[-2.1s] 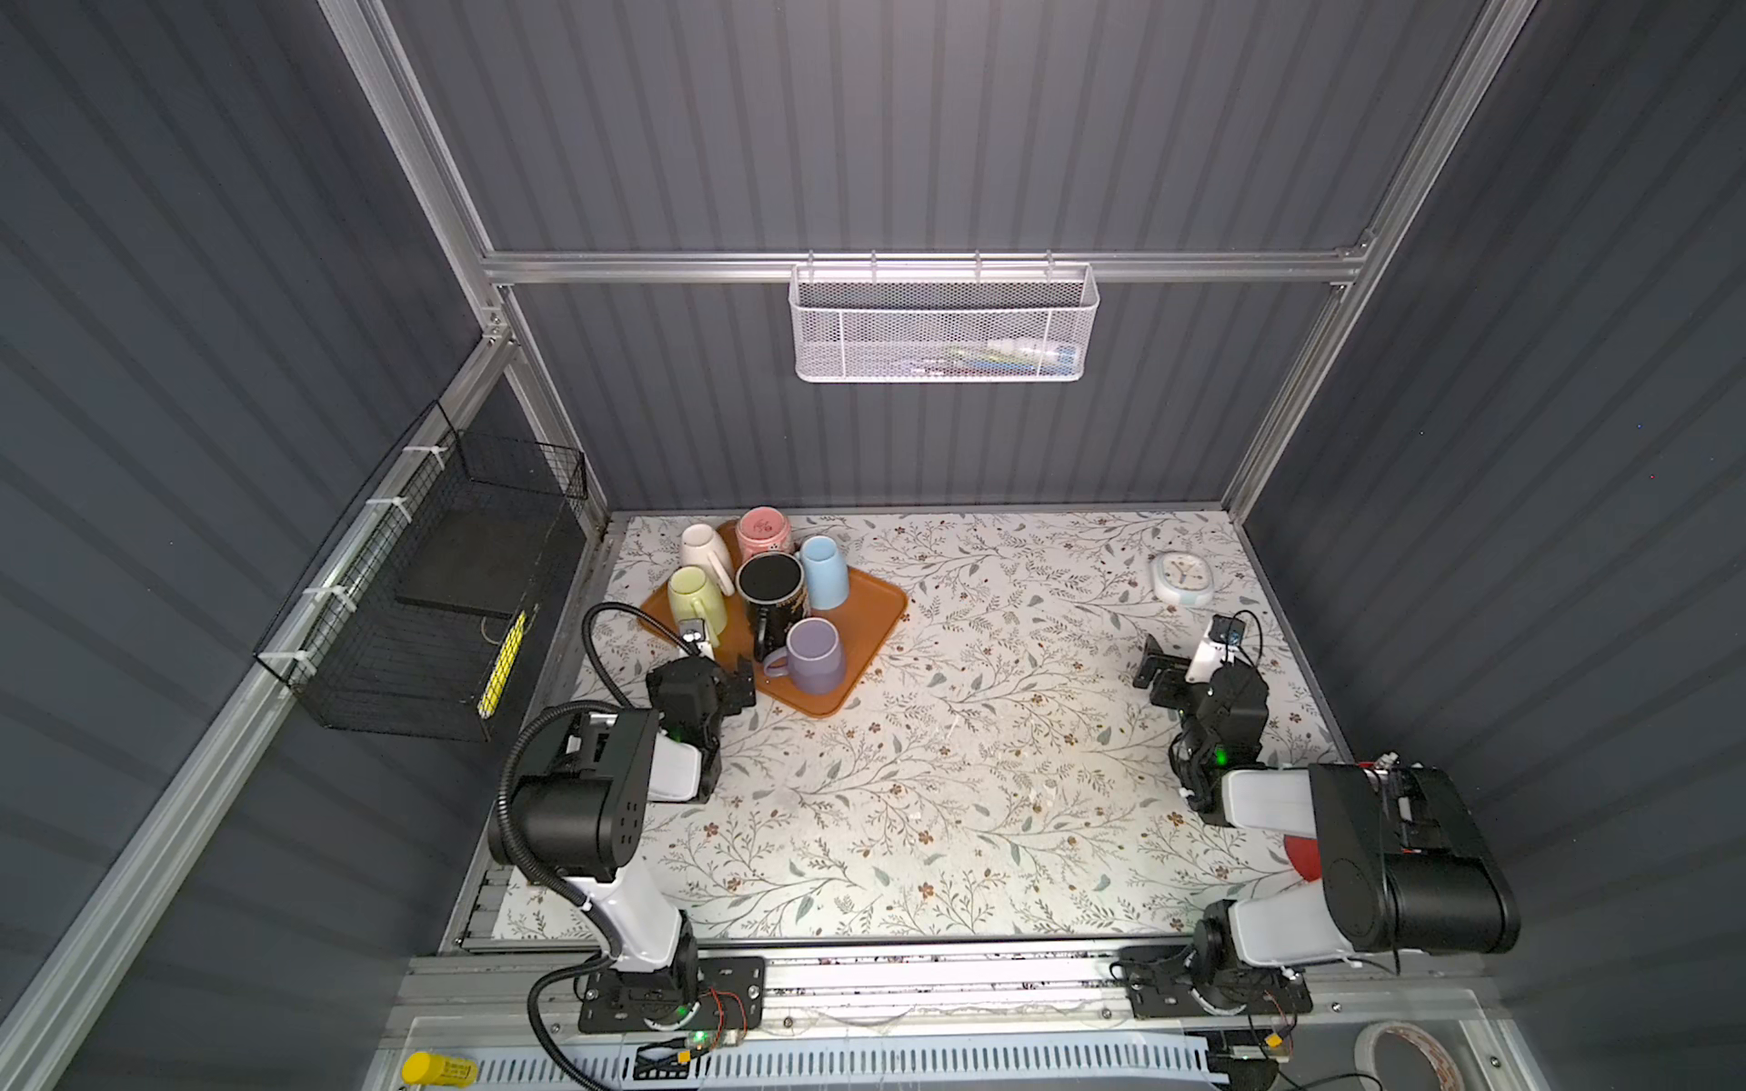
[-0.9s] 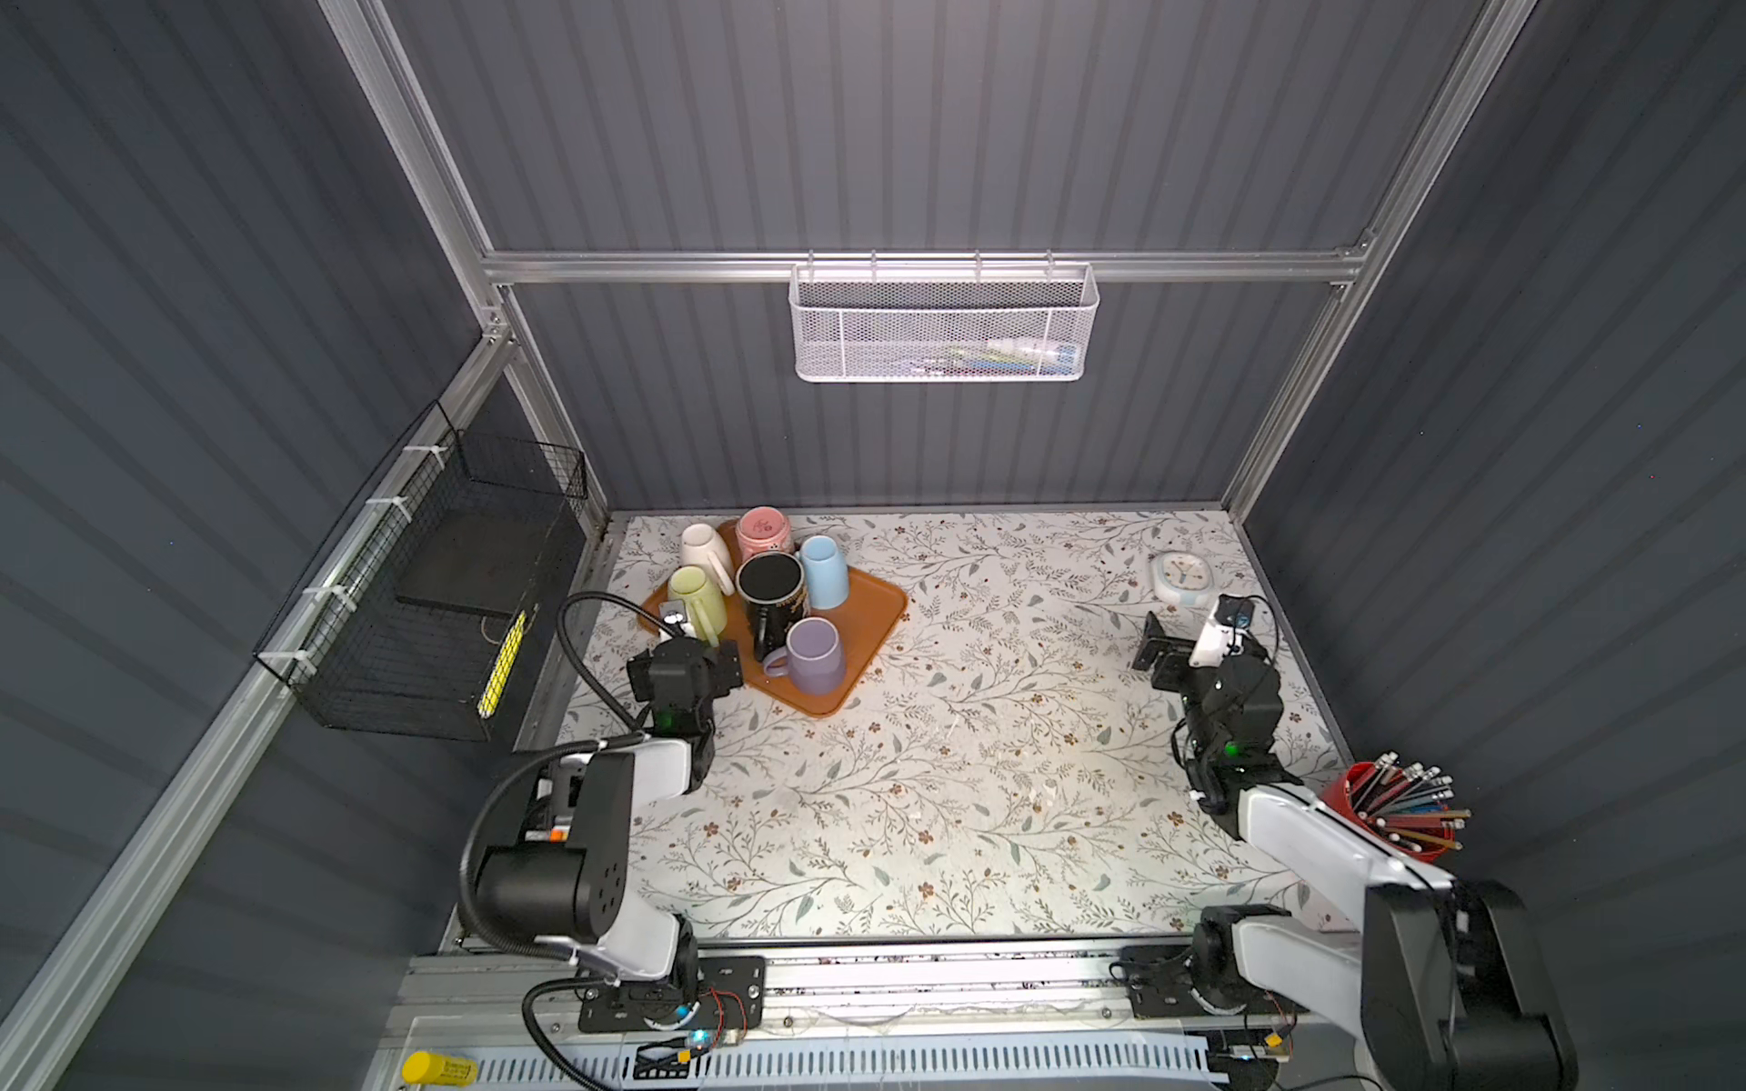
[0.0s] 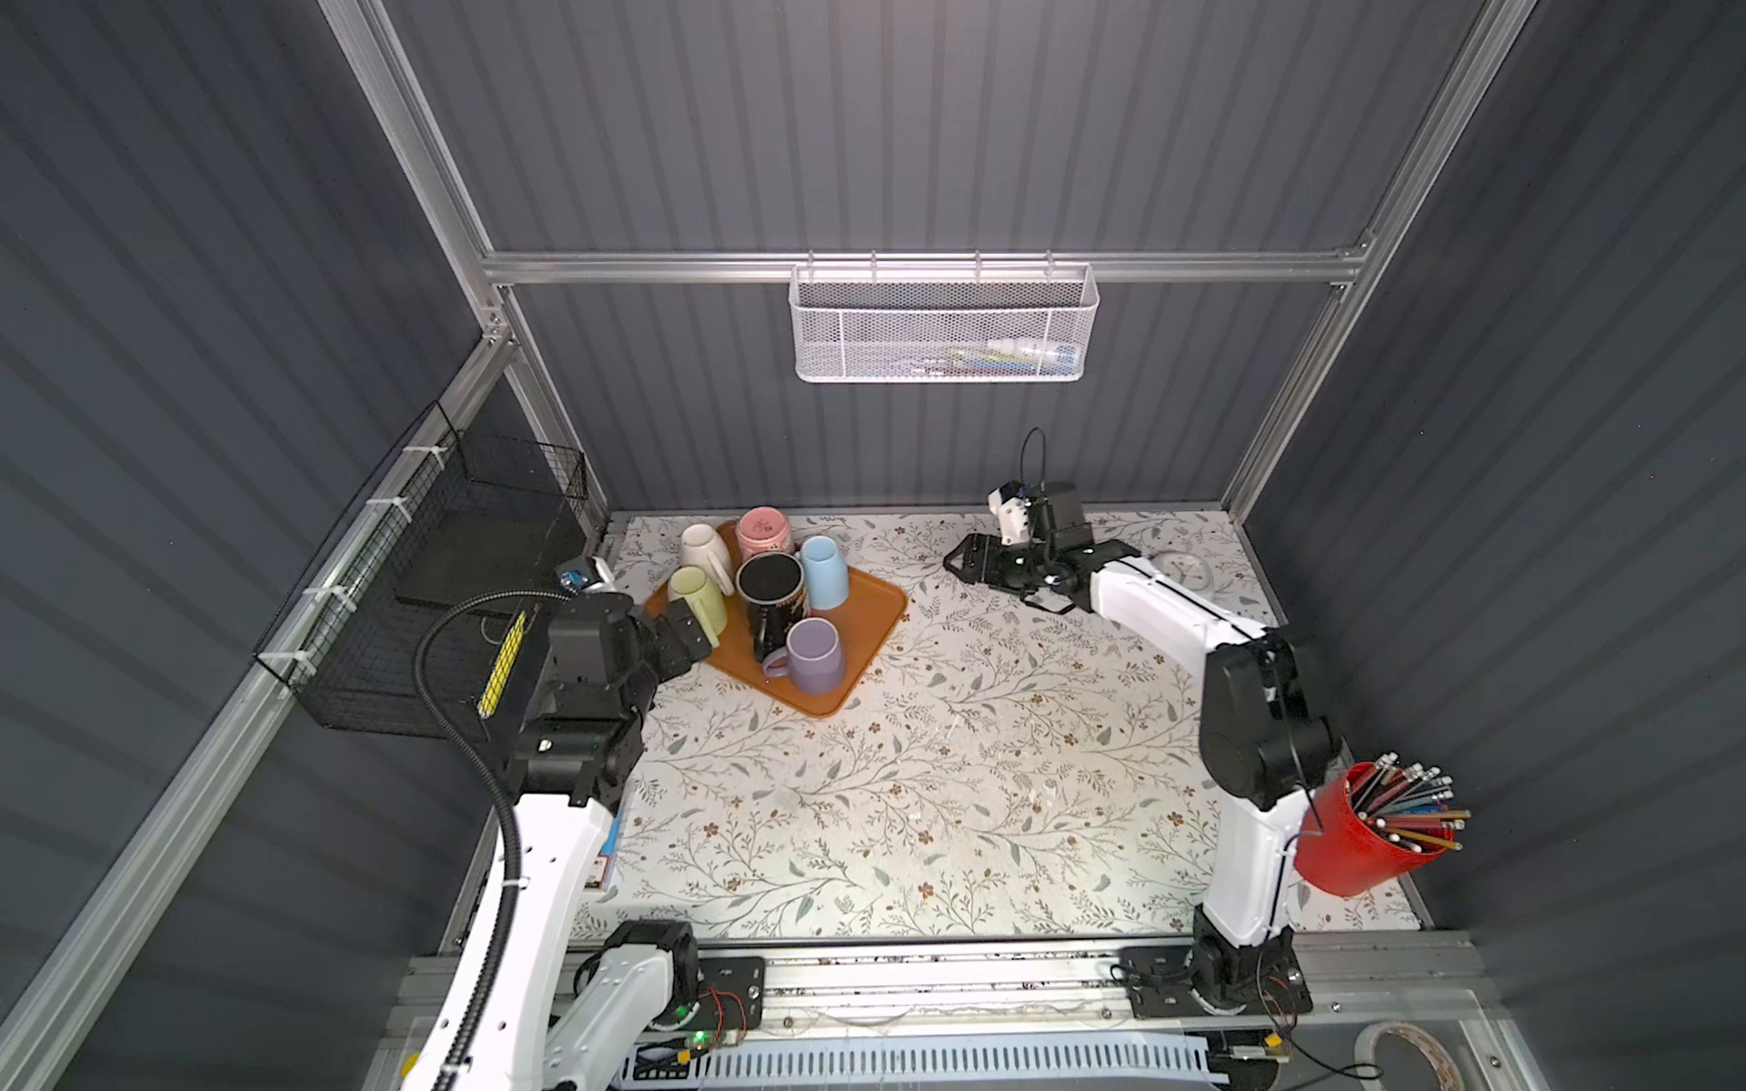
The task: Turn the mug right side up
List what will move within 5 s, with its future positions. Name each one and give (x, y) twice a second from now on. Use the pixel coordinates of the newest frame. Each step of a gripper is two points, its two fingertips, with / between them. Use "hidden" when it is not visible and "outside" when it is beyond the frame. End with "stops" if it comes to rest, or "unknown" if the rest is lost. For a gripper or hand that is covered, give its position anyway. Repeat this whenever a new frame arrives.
orange tray: (777, 616) (777, 616) (777, 616) (777, 616) (773, 614) (781, 622) (813, 640) (869, 672) (907, 705) (929, 729) (947, 730)
light green mug: (696, 603) (696, 603) (696, 603) (696, 603) (694, 603) (702, 605) (734, 616) (788, 641) (826, 664) (847, 681) (869, 675)
black skull mug: (772, 600) (772, 600) (772, 600) (772, 600) (770, 598) (778, 606) (811, 624) (866, 654) (902, 686) (924, 710) (939, 711)
white mug: (707, 556) (707, 556) (707, 556) (707, 556) (702, 556) (714, 559) (752, 568) (811, 590) (855, 612) (879, 632) (904, 629)
pink mug: (764, 537) (764, 537) (764, 537) (764, 537) (762, 535) (774, 541) (812, 556) (874, 585) (917, 616) (944, 639) (968, 643)
light blue mug: (824, 573) (824, 573) (824, 573) (824, 573) (820, 571) (832, 579) (868, 601) (926, 636) (967, 676) (991, 704) (1007, 712)
purple mug: (810, 655) (810, 655) (810, 655) (810, 655) (808, 650) (812, 664) (839, 688) (892, 728) (918, 769) (935, 797) (942, 798)
robot's left gripper: (610, 640)/(685, 607) (628, 666)/(701, 634) (644, 667)/(715, 636) (647, 667)/(718, 636) (651, 669)/(720, 637) (661, 677)/(727, 643) (675, 694)/(737, 658) (696, 714)/(744, 680) (741, 724)/(767, 708) (766, 729)/(776, 723) (799, 703)/(804, 700)
robot's right gripper: (947, 560)/(979, 568) (899, 603)/(921, 615) (896, 592)/(912, 606) (892, 590)/(904, 604) (899, 600)/(900, 601) (909, 616)/(910, 617) (943, 644)/(944, 645) (1006, 692)/(1008, 693) (1041, 744)/(1042, 745) (1065, 776)/(1075, 784) (1077, 744)/(1100, 760)

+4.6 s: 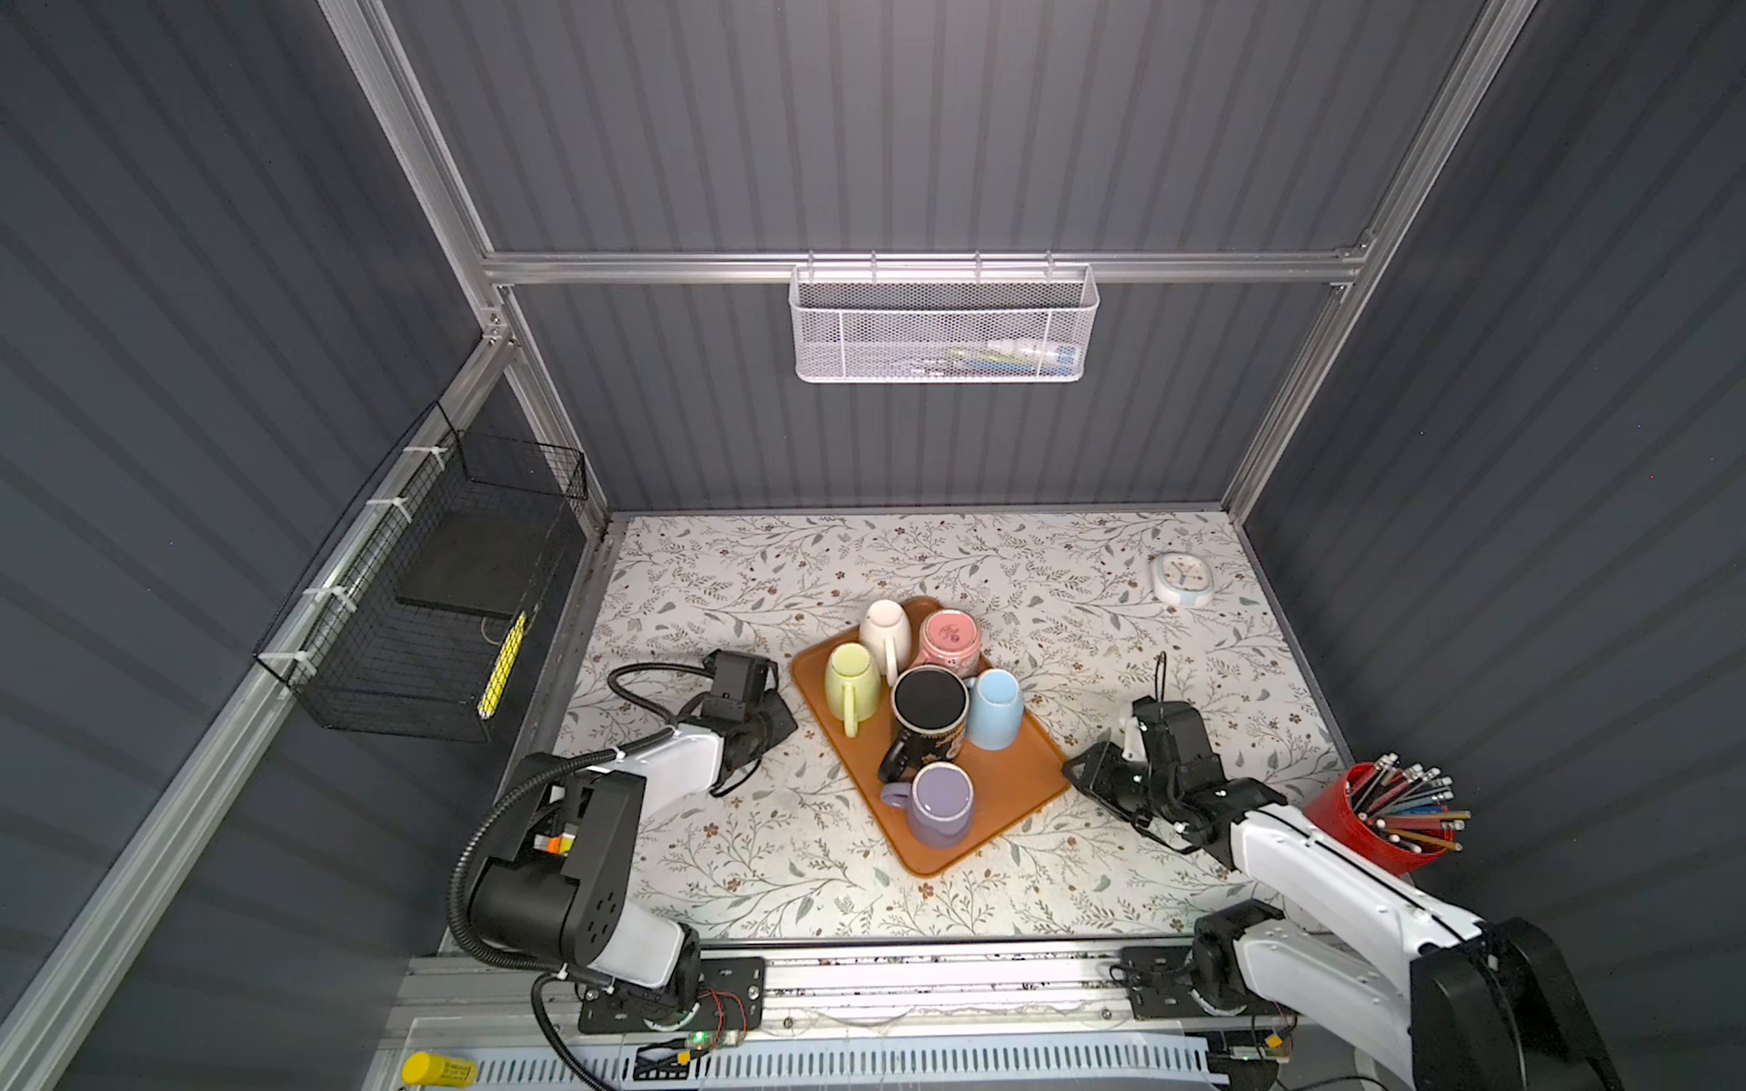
orange tray: (933, 734) (951, 729) (969, 723) stops
light green mug: (851, 685) (873, 673) (895, 662) (911, 655) stops
black skull mug: (927, 715) (942, 709) (956, 704) stops
white mug: (884, 636) (909, 628) (935, 620) (958, 619) stops
pink mug: (949, 644) (972, 642) (995, 641) (1012, 644) stops
light blue mug: (996, 709) (1010, 713) (1024, 717) stops
robot's left gripper: (772, 725)/(780, 720) (802, 698)/(806, 695) (840, 662)/(842, 660) (862, 649)/(864, 648) (847, 653)/(864, 648) (853, 688)/(894, 693) (864, 678)/(904, 686) (879, 671)/(912, 678) (893, 667)/(916, 673) stops
robot's right gripper: (1064, 764)/(1081, 776) (1079, 740)/(1102, 756) (1083, 732)/(1105, 748) (1087, 733)/(1108, 749) (1092, 732)/(1115, 747) (1093, 725)/(1118, 741) stops

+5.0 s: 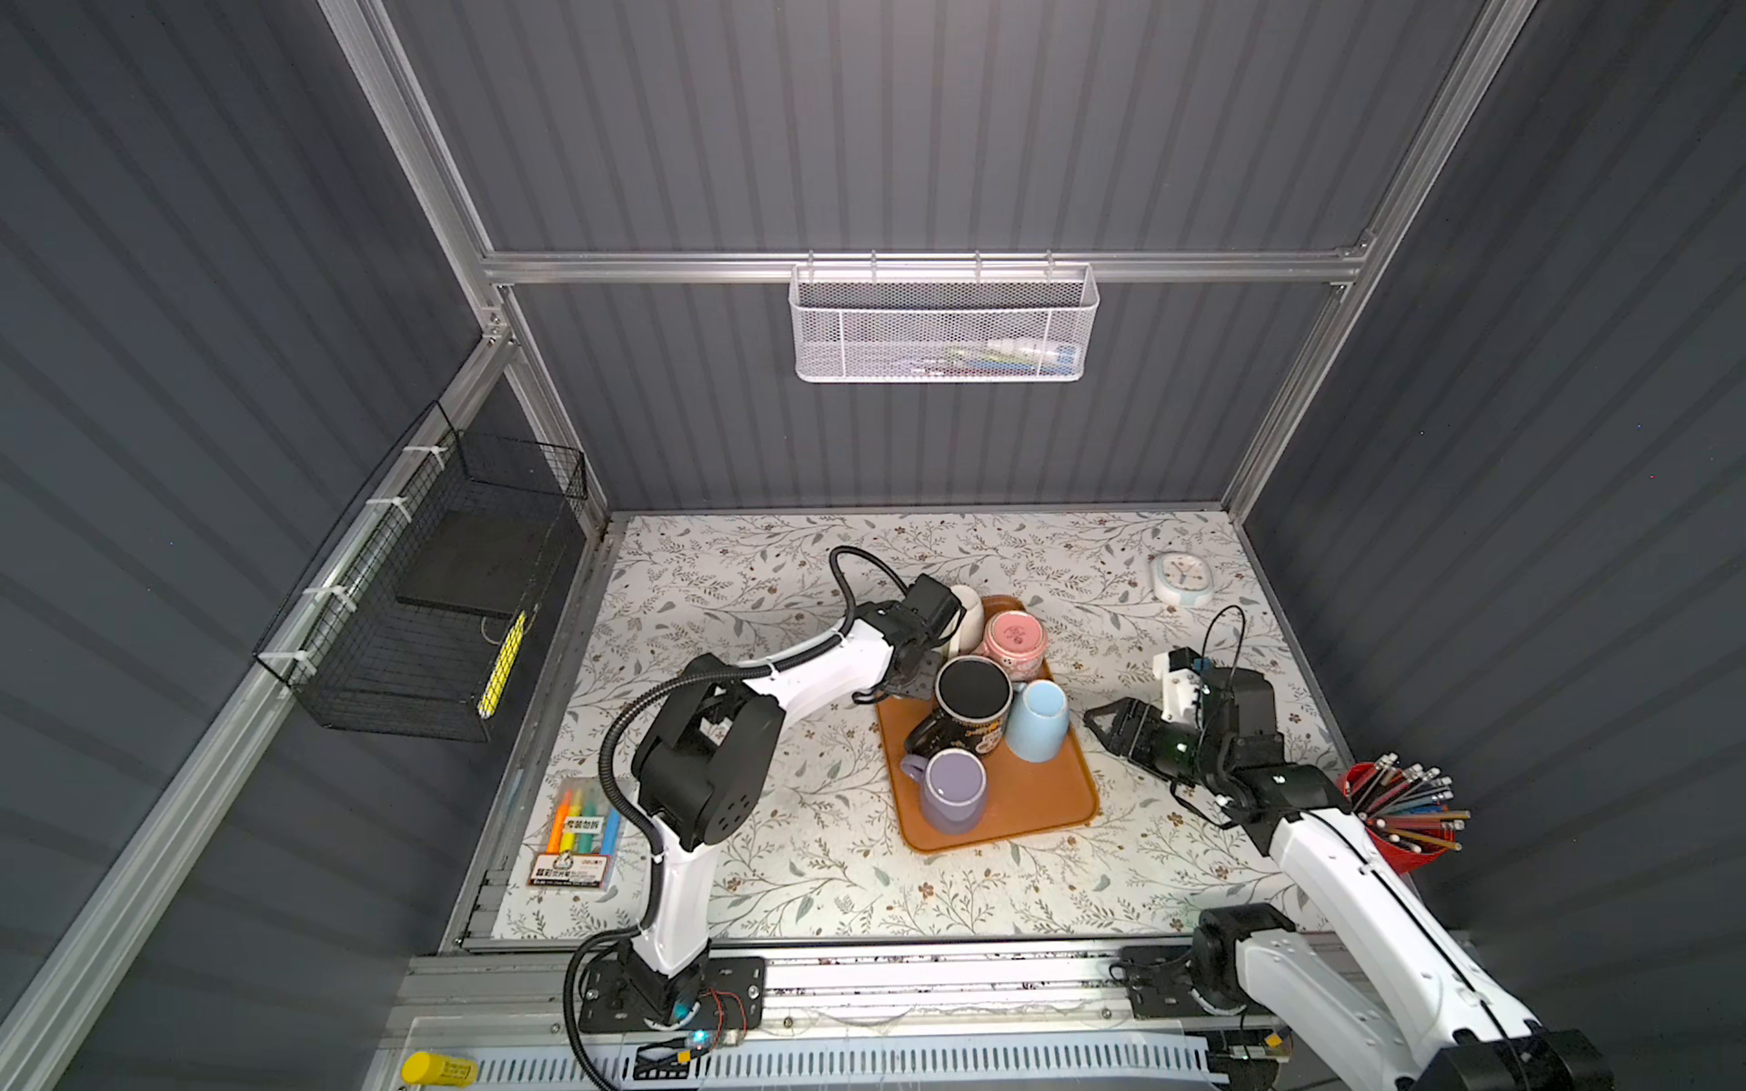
light green mug: (911, 655) (911, 655) (911, 646) (931, 613) (961, 573) (993, 541) (1018, 531) (1018, 526) (1017, 520) stops
robot's left gripper: (898, 676)/(906, 678) (887, 672)/(896, 674) (876, 669)/(885, 671) (893, 649)/(903, 650) (940, 604)/(949, 604) (991, 578)/(997, 577) (1012, 570)/(1017, 568) (1013, 563)/(1018, 561) stops
robot's right gripper: (1087, 714)/(1113, 728) (1088, 713)/(1114, 727) (1088, 714)/(1112, 727) (1081, 706)/(1100, 713) (1073, 686)/(1082, 684) (1071, 643)/(1069, 641) (1046, 614)/(1042, 611) (1041, 592)/(1038, 590) (1030, 576)/(1028, 576) (1023, 561)/(1021, 561) (1021, 560)/(1020, 560)

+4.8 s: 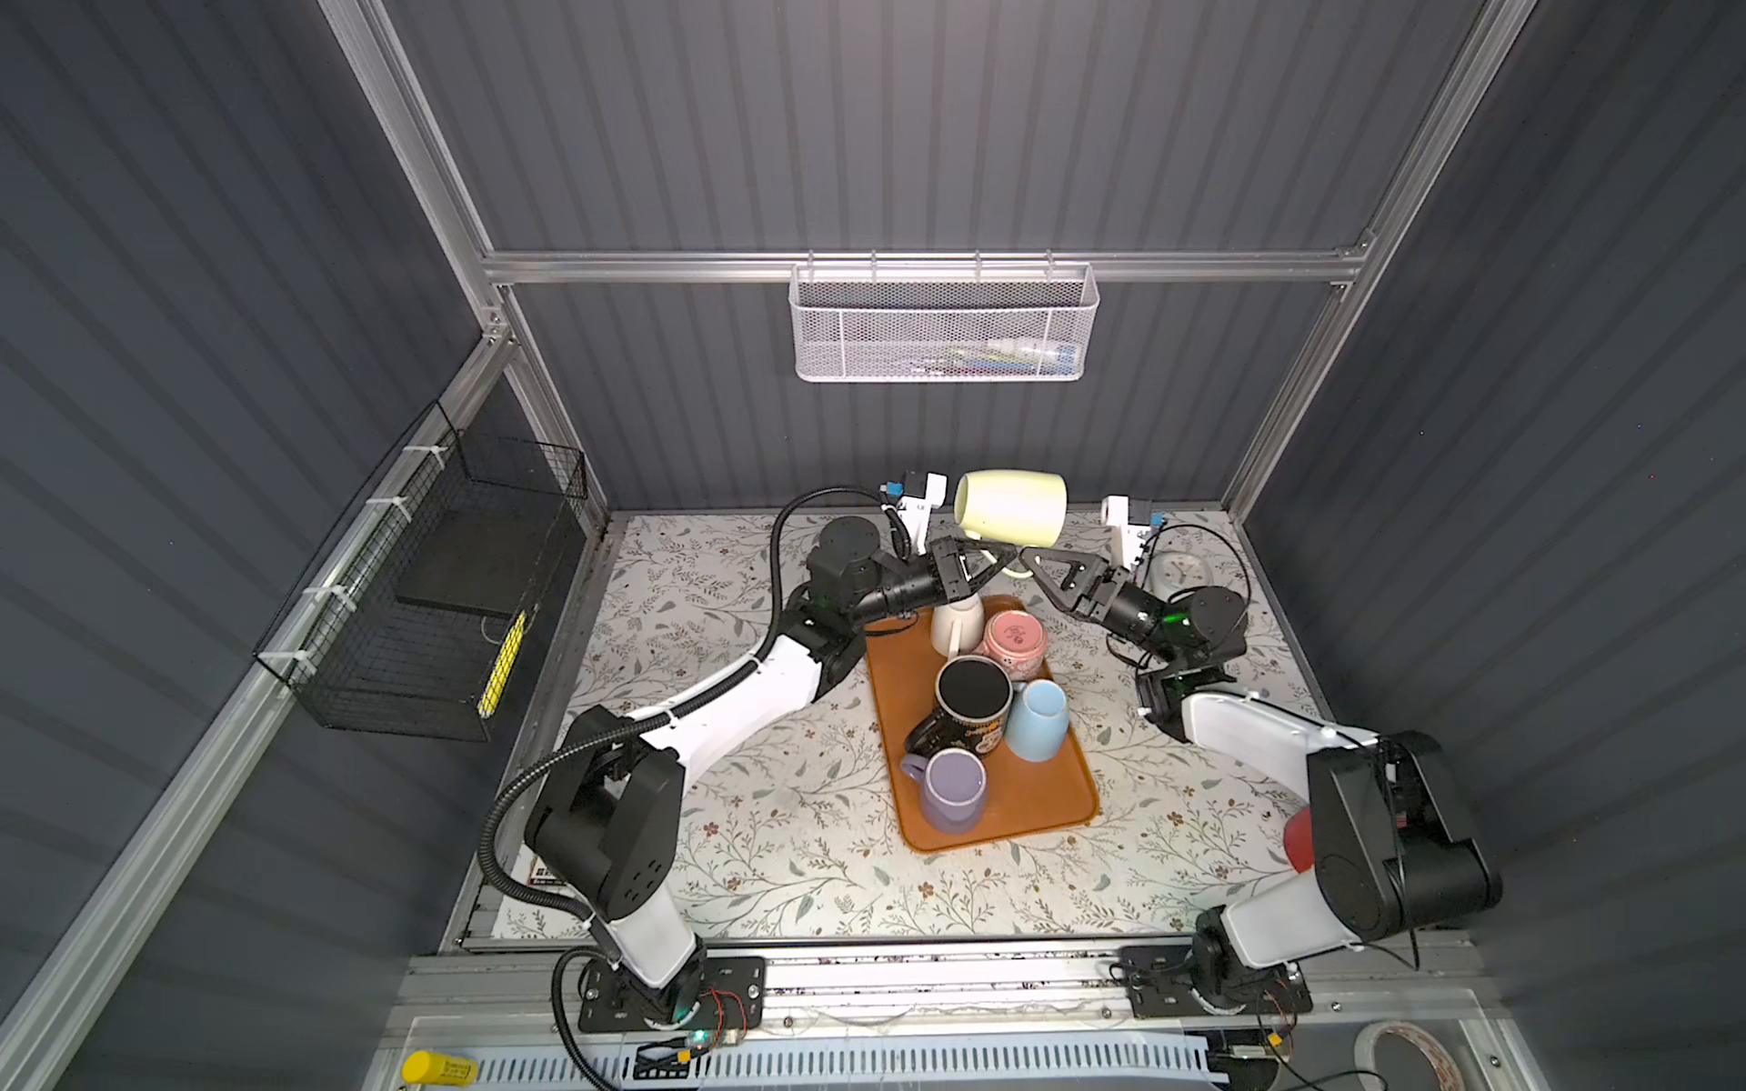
robot's left gripper: (1013, 554)/(1017, 552) (1007, 559)/(1019, 555) (998, 559)/(1013, 556) (995, 562)/(1002, 561) (997, 559)/(1001, 558) (998, 561)/(1002, 560) (998, 562)/(1002, 560) (996, 564)/(1000, 563) (999, 559)/(1002, 558) (989, 562)/(1004, 558) (959, 587)/(997, 581)

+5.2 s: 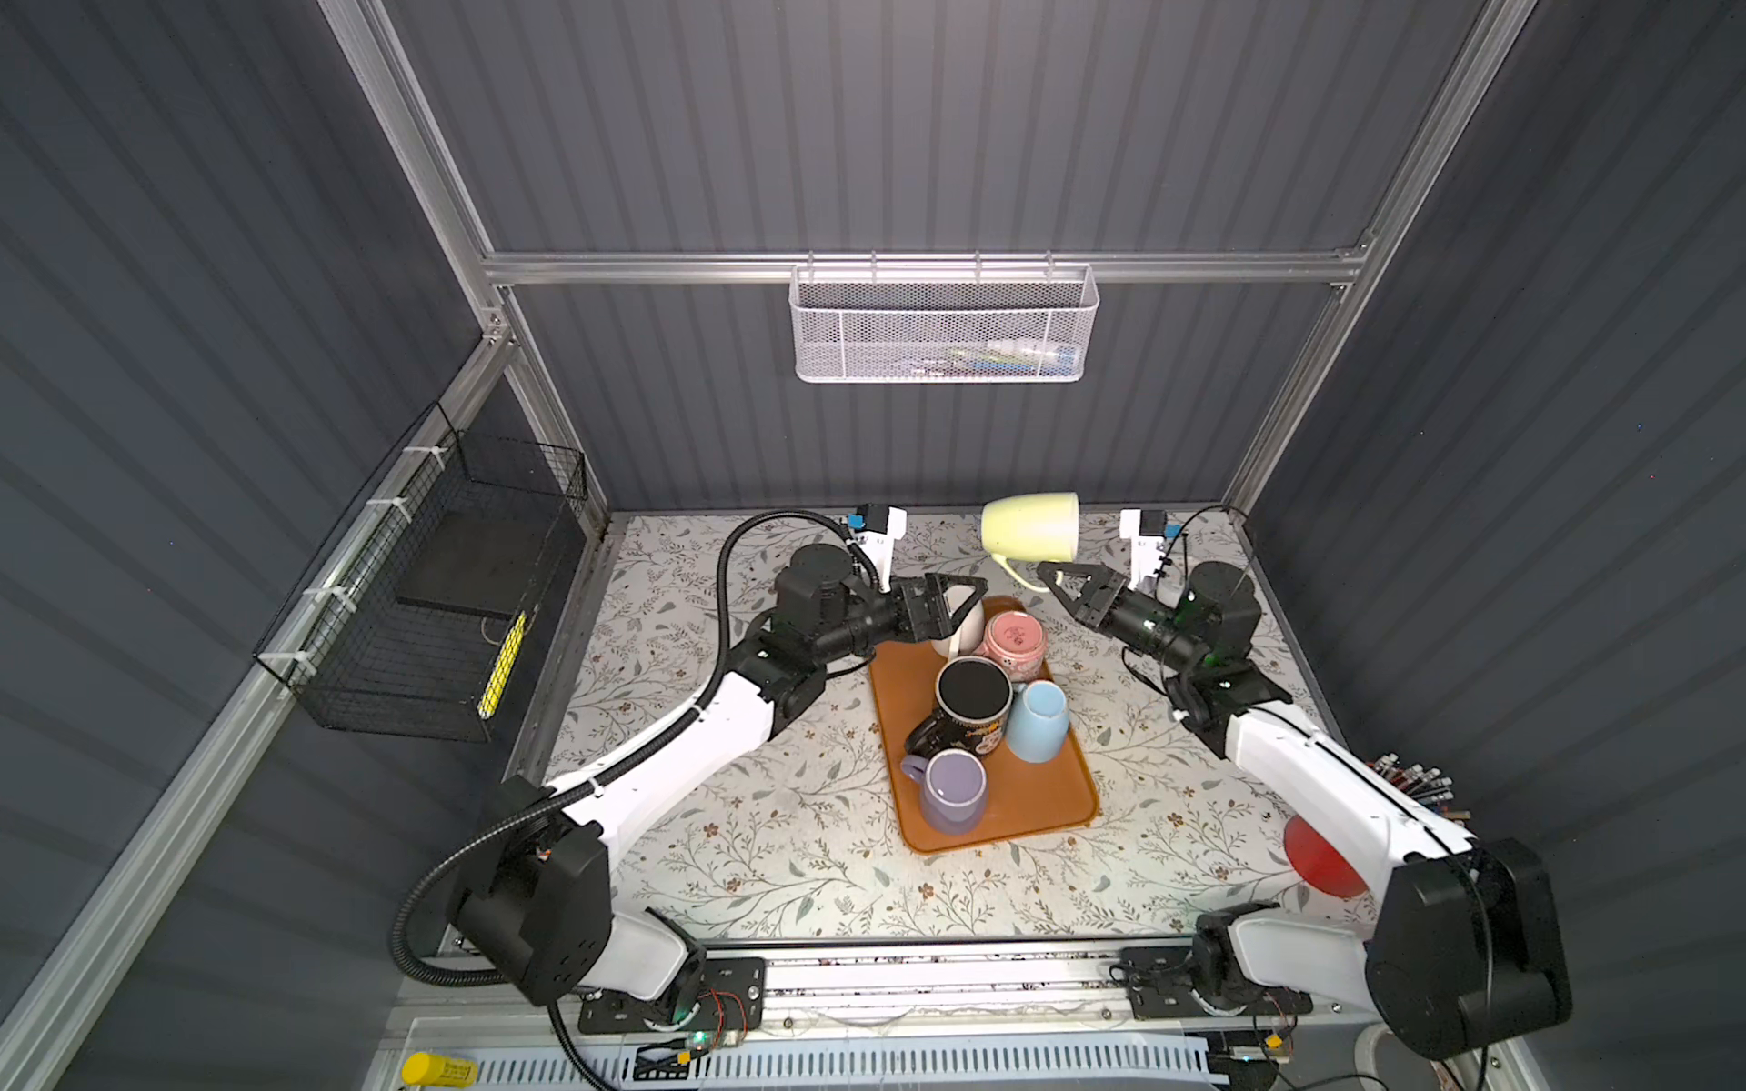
light green mug: (1029, 532) (1083, 521) (1089, 550) (1091, 565) stops
robot's left gripper: (936, 585)/(982, 584) (871, 617)/(933, 618) (838, 652)/(903, 653) (829, 661)/(894, 664) (830, 667)/(895, 672) (845, 682)/(898, 692) (847, 685)/(892, 703) (875, 715)/(911, 742) (910, 708)/(938, 737) (919, 711)/(940, 734) (926, 722)/(941, 738)
robot's right gripper: (1040, 568)/(1042, 569) (1086, 544)/(1092, 546) (1092, 568)/(1098, 568) (1098, 574)/(1105, 573) (1094, 584)/(1100, 583) (1085, 583)/(1118, 580) (1097, 600)/(1138, 608) (1102, 660)/(1140, 667) (1096, 677)/(1135, 683) stops

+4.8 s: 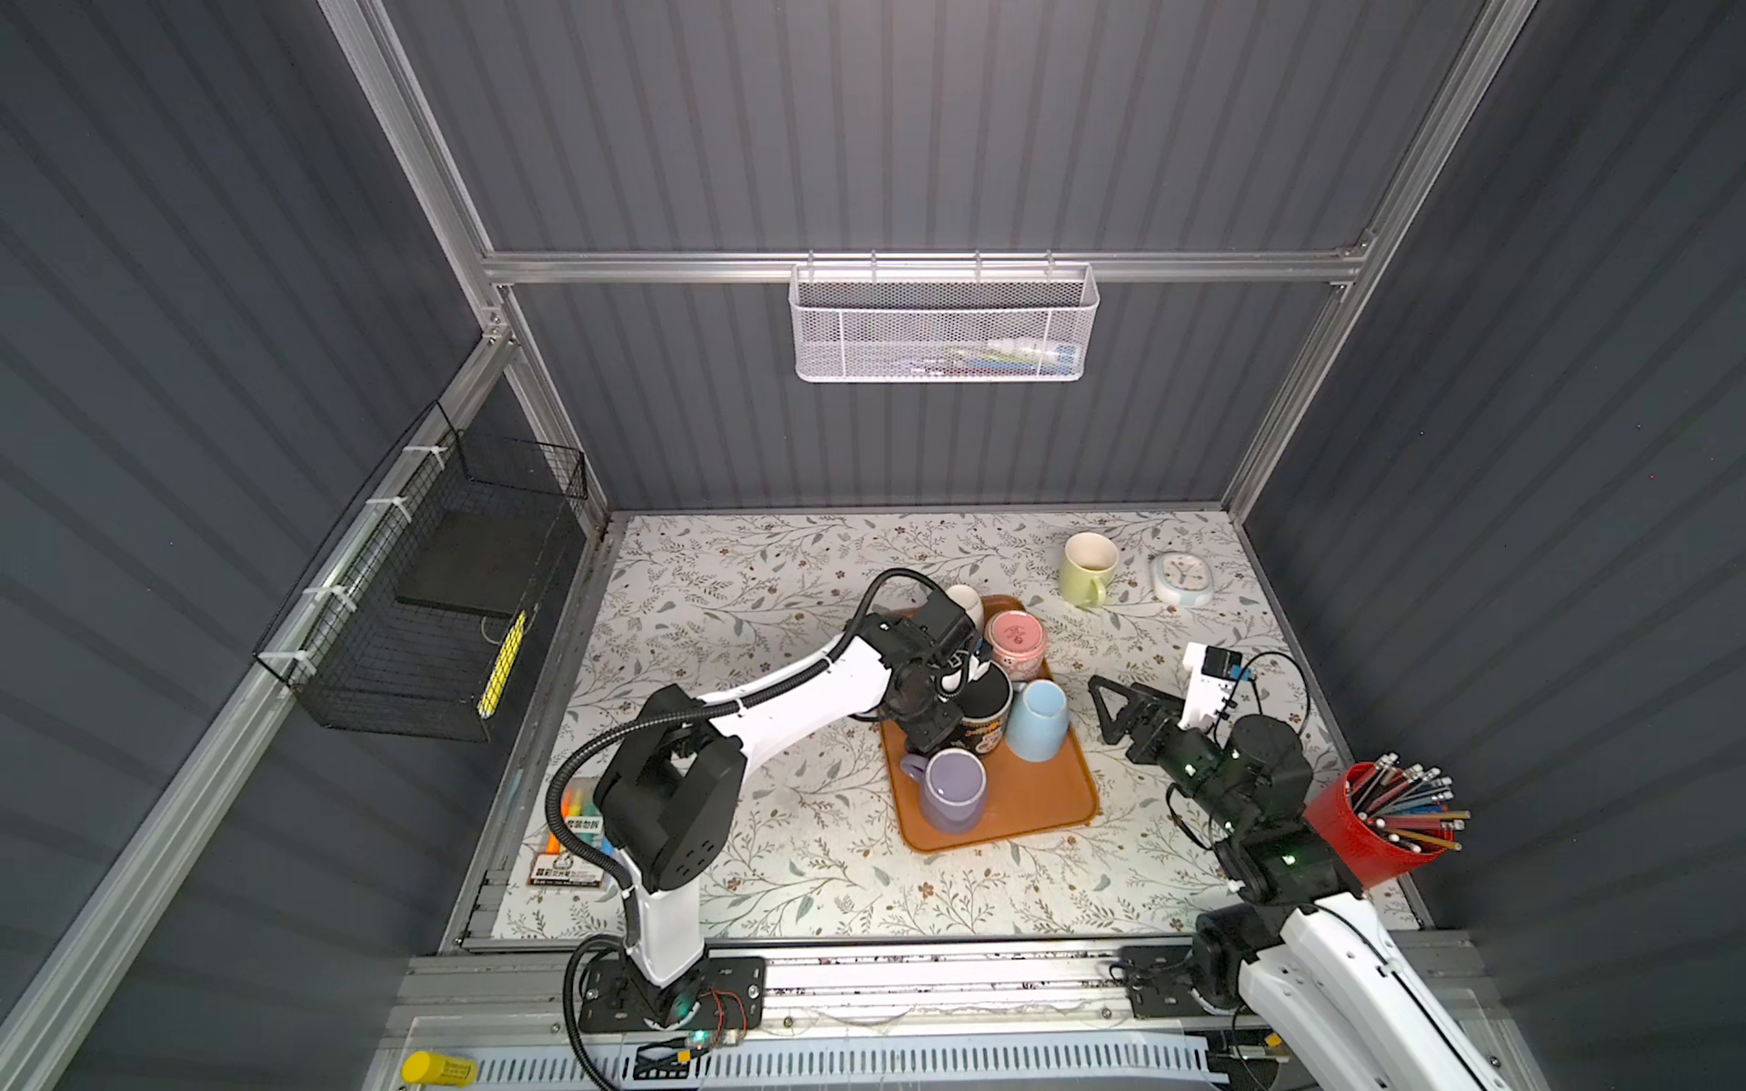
black skull mug: (969, 704) (969, 704) (966, 701) (968, 667) (971, 634) (978, 553) (1002, 499) (1021, 463) (1027, 449) (1030, 447) (1028, 464)
robot's left gripper: (925, 718)/(942, 738) (929, 726)/(938, 736) (928, 725)/(935, 733) (922, 712)/(931, 720) (929, 677)/(939, 685) (941, 595)/(951, 598) (988, 546)/(995, 548) (1005, 516)/(1010, 518) stops
robot's right gripper: (1092, 681)/(1129, 686) (1092, 681)/(1128, 685) (1091, 681)/(1127, 685) (1082, 681)/(1116, 682) (1078, 683)/(1107, 672) (1069, 697)/(1082, 677) (1068, 671)/(1069, 643) (1067, 598)/(1062, 570) (1043, 537)/(1032, 521) (1029, 519)/(1025, 515) (1025, 528)/(1023, 527)

